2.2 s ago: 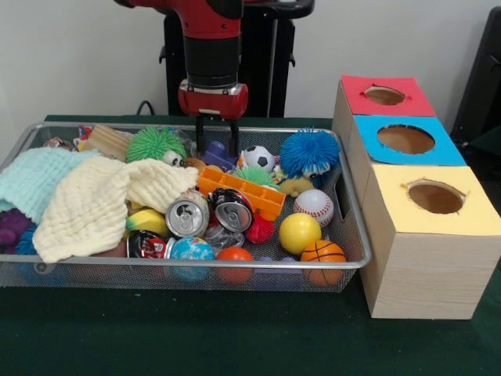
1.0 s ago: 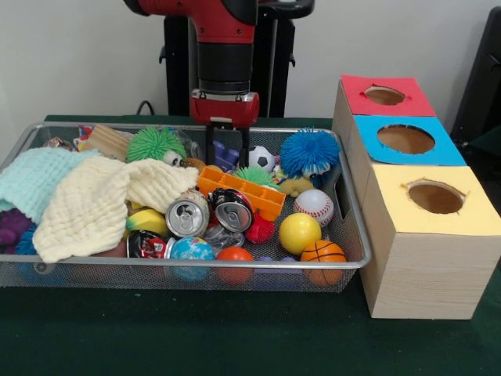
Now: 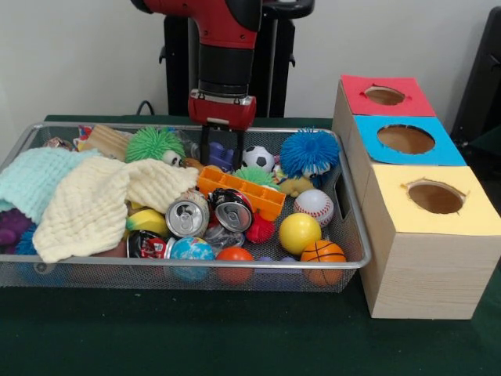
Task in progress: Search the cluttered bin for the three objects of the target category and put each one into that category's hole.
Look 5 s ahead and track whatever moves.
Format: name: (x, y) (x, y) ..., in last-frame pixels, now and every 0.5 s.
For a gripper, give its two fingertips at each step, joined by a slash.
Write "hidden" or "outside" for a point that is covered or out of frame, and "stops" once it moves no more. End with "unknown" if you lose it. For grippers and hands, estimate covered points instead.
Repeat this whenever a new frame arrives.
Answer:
brown plush animal: hidden hidden hidden hidden hidden hidden hidden (234, 183) (238, 186) (237, 182) (232, 167)
crushed black can: (231, 209) (231, 209) (231, 209) (232, 209) (234, 210) (236, 213) (240, 219) (265, 241) (265, 241) (261, 244) (261, 244)
green spiky ball: (254, 184) (254, 184) (254, 184) (254, 184) (254, 184) (255, 184) (258, 186) (265, 188) (271, 190) stops
gripper: (228, 167)/(204, 163) (218, 163)/(193, 159) (210, 164)/(186, 160) (210, 170)/(187, 166) (212, 171)/(189, 168) (218, 171)/(195, 169) (228, 177)/(205, 177) (237, 186)/(237, 186) (243, 186)/(243, 186) (238, 177)/(238, 177) (232, 154)/(232, 154)

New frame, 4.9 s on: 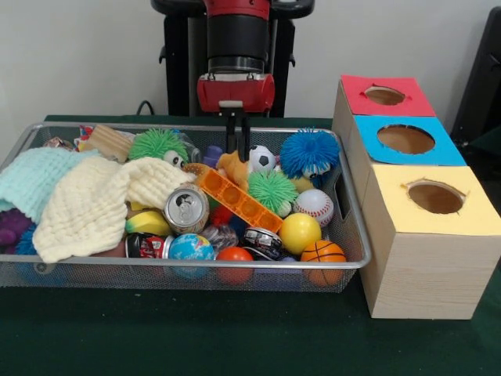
brown plush animal: (233, 171) (236, 145) (271, 102) (322, 65) (382, 51) (393, 66) (368, 92) (369, 94) (379, 87) (372, 85) (376, 81)
gripper: (234, 160)/(234, 160) (235, 129)/(235, 129) (278, 82)/(278, 82) (325, 44)/(325, 44) (391, 31)/(391, 31) (389, 55)/(389, 55) (368, 77)/(368, 77) (370, 78)/(370, 78) (382, 69)/(382, 69) (373, 67)/(373, 67) (375, 65)/(375, 65)

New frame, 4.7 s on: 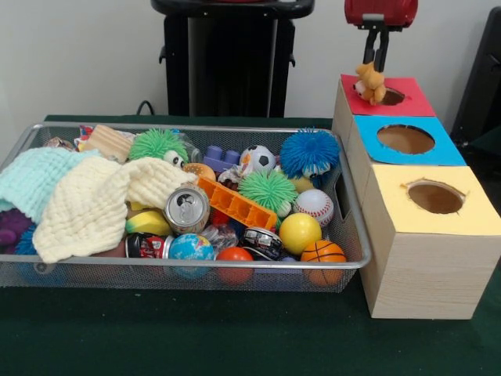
brown plush animal: (369, 84) (380, 79) (385, 77) (377, 89) hidden hidden hidden hidden hidden hidden hidden
gripper: (366, 69)/(366, 69) (380, 63)/(380, 63) (388, 55)/(383, 55) (392, 53)/(369, 52) (383, 52)/(360, 51) (335, 65)/(314, 62) (307, 93)/(287, 89) (313, 108)/(293, 103) (315, 130)/(294, 124) (313, 148)/(293, 141) (304, 150)/(304, 150)

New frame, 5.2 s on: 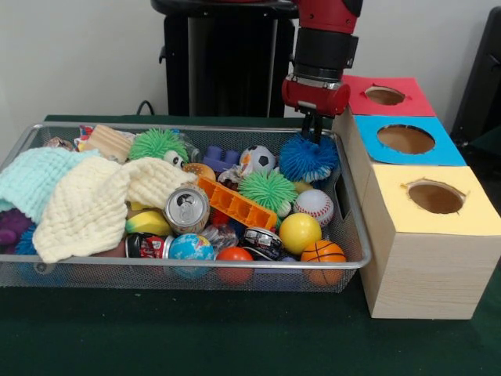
blue spiky ball: (308, 158) (286, 144) (256, 129) (210, 113) (184, 121) (165, 127) (132, 135) (98, 143) (84, 175) (78, 201) (74, 221)
gripper: (304, 150)/(304, 150) (298, 139)/(298, 139) (248, 109)/(248, 109) (206, 95)/(206, 95) (182, 105)/(182, 105) (164, 111)/(164, 111) (124, 118)/(124, 118) (95, 127)/(95, 127) (82, 129)/(70, 127) (89, 128)/(65, 124) (119, 103)/(93, 100)

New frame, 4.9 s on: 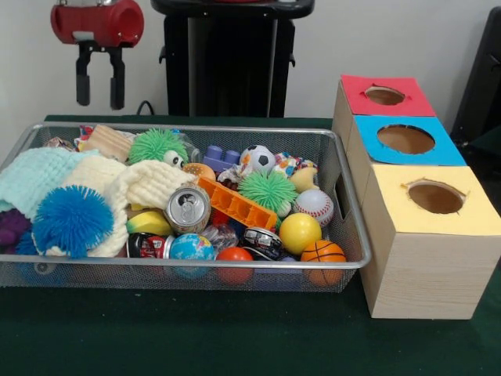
gripper: (108, 108)/(82, 105) (211, 99)/(181, 97) (290, 103)/(259, 104) (286, 113)/(256, 114) (307, 127)/(279, 129) (330, 133)/(302, 137) (340, 143)/(311, 146) (312, 144)/(285, 144) (297, 145)/(269, 143) (290, 136)/(262, 135) (273, 115)/(244, 118)

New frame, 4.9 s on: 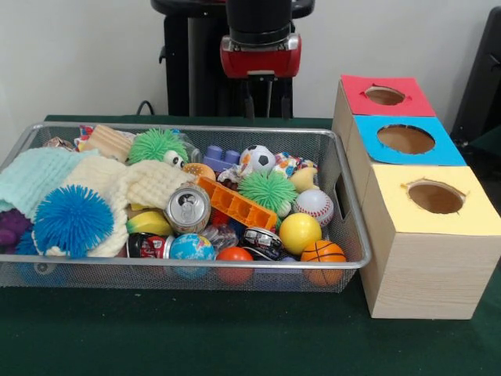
gripper: (278, 118)/(250, 119) (269, 121)/(242, 130) (302, 128)/(278, 141) (335, 141)/(315, 154) (337, 155)/(321, 168) (317, 157)/(301, 169) (296, 156)/(281, 168) (298, 162)/(285, 174) (310, 156)/(298, 168) (323, 152)/(309, 165) (331, 153)/(317, 165)

